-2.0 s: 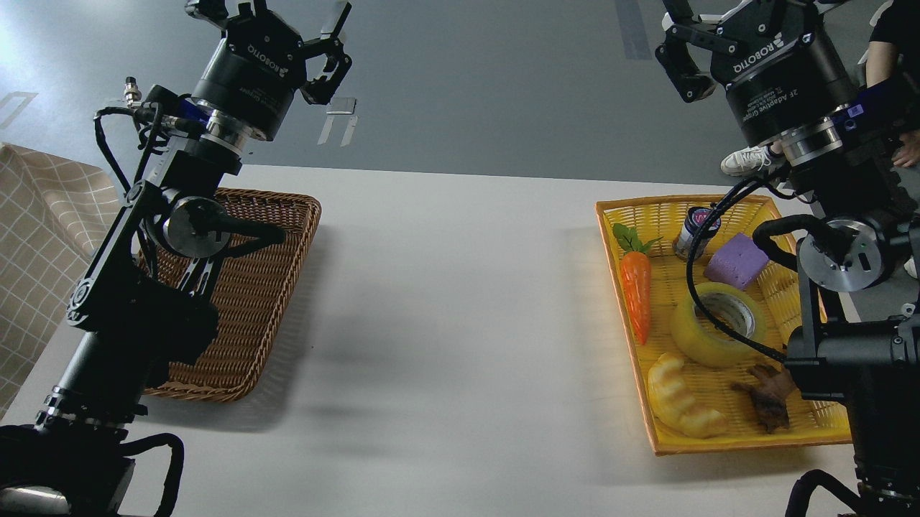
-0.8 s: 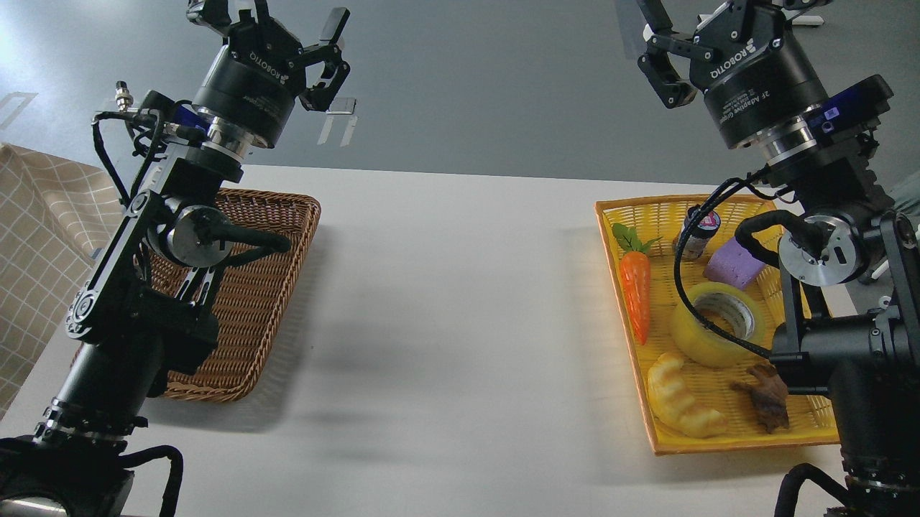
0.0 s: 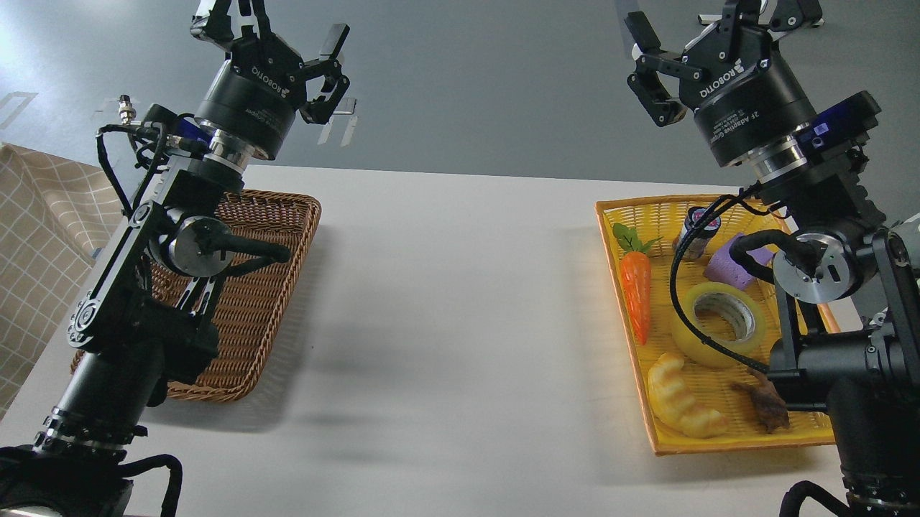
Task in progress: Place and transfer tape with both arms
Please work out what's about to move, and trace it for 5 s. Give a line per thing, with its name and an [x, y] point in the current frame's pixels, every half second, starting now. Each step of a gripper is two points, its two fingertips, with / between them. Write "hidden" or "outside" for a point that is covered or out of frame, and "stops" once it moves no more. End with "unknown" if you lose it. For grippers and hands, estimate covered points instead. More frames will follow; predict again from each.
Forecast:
robot's left gripper: outside/[336, 21] outside/[335, 20] outside/[333, 22] outside/[329, 24] outside/[341, 14] outside/[323, 12] outside/[309, 12] outside/[307, 28] outside/[296, 39] outside/[289, 36] outside/[285, 36]
robot's right gripper: outside/[637, 7] outside/[641, 9] outside/[647, 15] outside outside outside/[817, 29] [861, 51]/[878, 95] [786, 217]/[846, 224] [739, 269]/[791, 276] [722, 301]/[774, 299] [732, 308]/[783, 310]

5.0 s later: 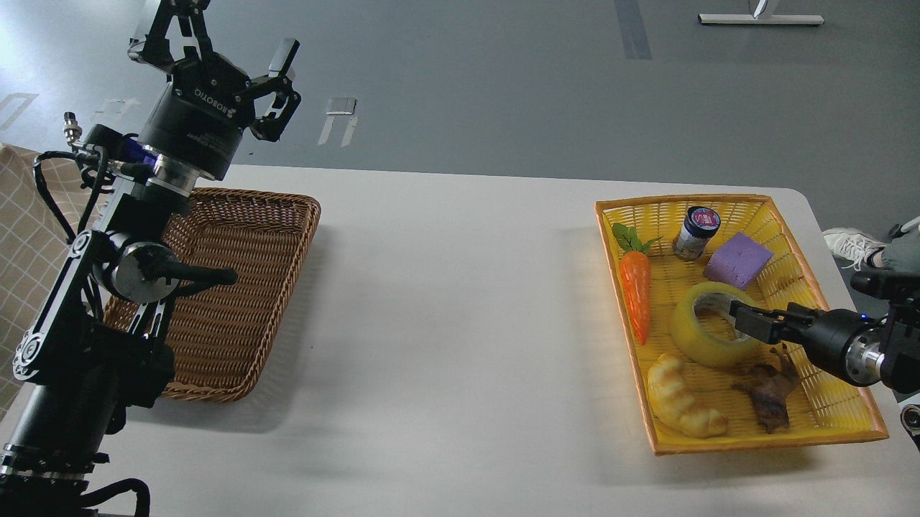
yellow tape roll: [719, 325] [719, 325] [719, 325] [707, 326] [706, 313] [713, 188] [550, 194] [464, 258] [465, 294] [489, 306] [497, 299]
robot's left gripper: outside/[285, 36] outside/[283, 35] outside/[280, 39] outside/[278, 40] outside/[276, 47] outside/[276, 48] outside/[271, 47] outside/[258, 54] outside/[251, 58] outside/[241, 54] outside/[242, 55]
robot's right gripper: [733, 308]/[784, 310] [719, 308]/[763, 311] [727, 309]/[758, 311] [722, 315]/[737, 316] [724, 308]/[735, 308] [734, 176]/[745, 174] [575, 176]/[585, 171] [469, 248]/[479, 243] [478, 292]/[487, 286] [495, 295]/[517, 282] [488, 222]/[532, 207]

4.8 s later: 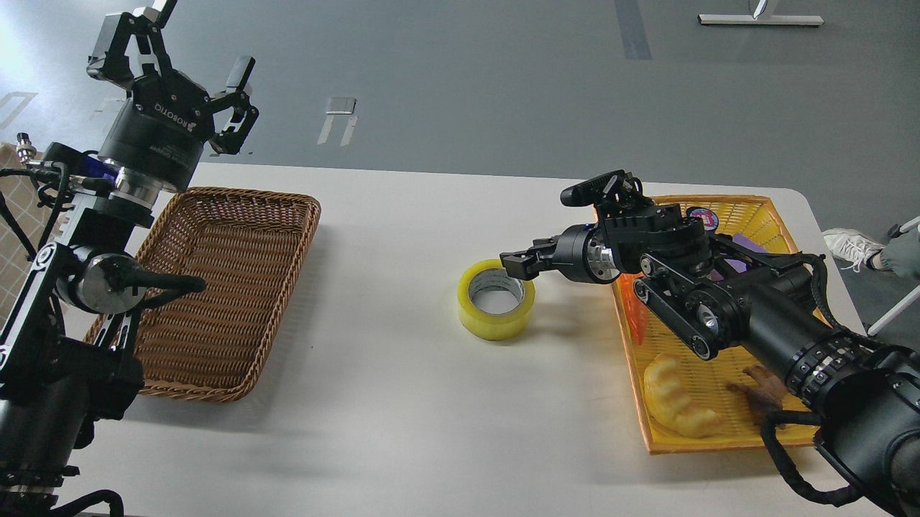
robot's left gripper: outside/[241, 54] outside/[243, 54] outside/[247, 47] outside/[242, 35] outside/[234, 27] [362, 38]/[350, 79] [448, 187]/[396, 192] [437, 240]/[385, 241] [482, 216]/[426, 206] [506, 231]/[450, 220] [506, 251]/[452, 242]
robot's right gripper: [498, 269]/[538, 253] [469, 96]/[514, 104] outside outside outside/[831, 31] outside/[826, 33] outside/[831, 22] outside/[833, 13] outside/[835, 9] outside/[832, 11] outside/[831, 17]

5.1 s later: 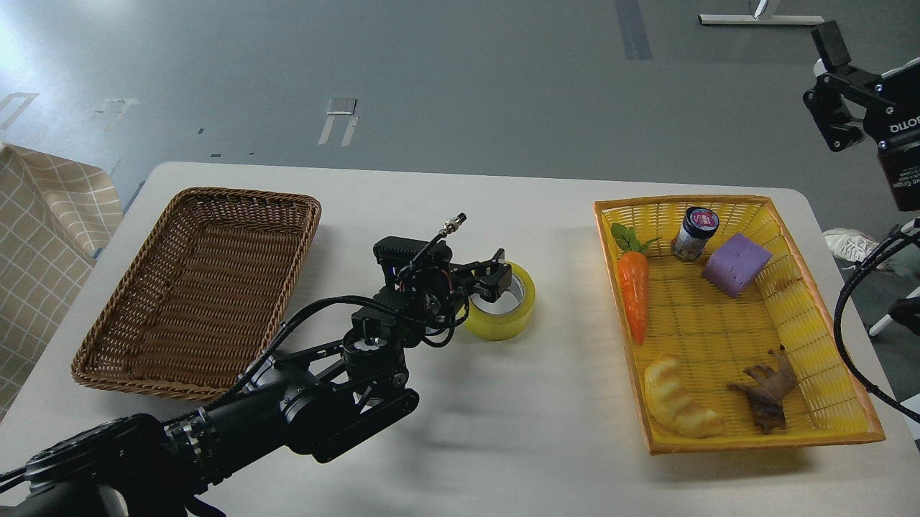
yellow tape roll: [497, 299] [497, 299] [497, 299] [498, 299] [498, 299] [499, 299] [485, 280] [408, 218] [308, 187] [239, 197] [194, 256]
robot's left gripper: [502, 255]/[449, 247] [509, 262]/[456, 259] [505, 284]/[453, 274] [491, 281]/[462, 275] [489, 280]/[471, 277] [482, 280]/[471, 277] [471, 266]/[461, 264] [393, 200]/[382, 198] [290, 170]/[278, 168] [214, 172]/[201, 170] [163, 238]/[150, 237]
robot's right gripper: outside/[830, 19] outside/[827, 27] outside/[827, 31] outside/[824, 41] outside/[820, 59] outside/[818, 68] outside/[816, 75] [918, 13]/[814, 77] [901, 13]/[800, 77] [865, 27]/[773, 89] [842, 34]/[756, 96]

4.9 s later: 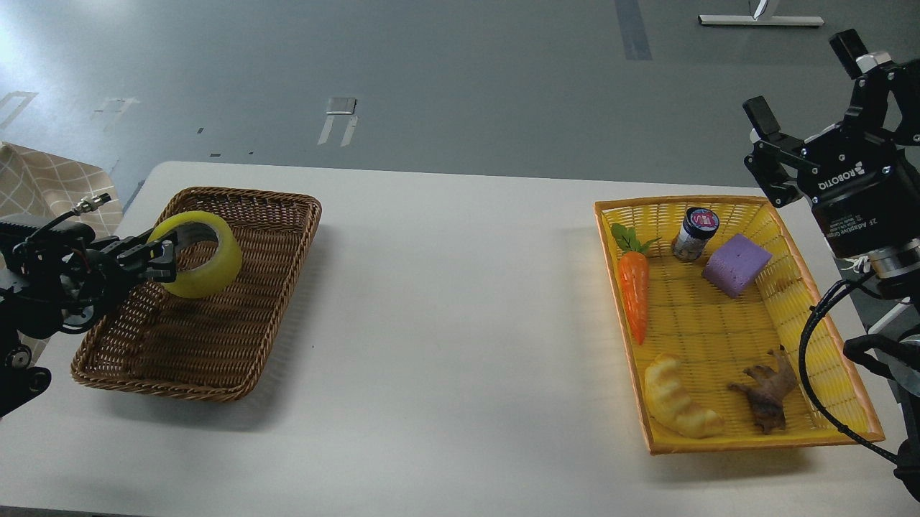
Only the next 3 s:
yellow tape roll: [194, 254] [193, 267] [202, 272] [211, 277] [218, 280] stops
robot's left gripper: [173, 235]/[161, 233] [172, 251]/[160, 249] [177, 258]/[161, 257] [205, 264]/[164, 260] [192, 223]/[141, 230] [210, 9]/[220, 62] outside
robot's right gripper: [843, 33]/[757, 95] [825, 42]/[745, 103] [821, 45]/[742, 105] [821, 47]/[743, 107] [821, 47]/[742, 107] [821, 27]/[745, 91] outside

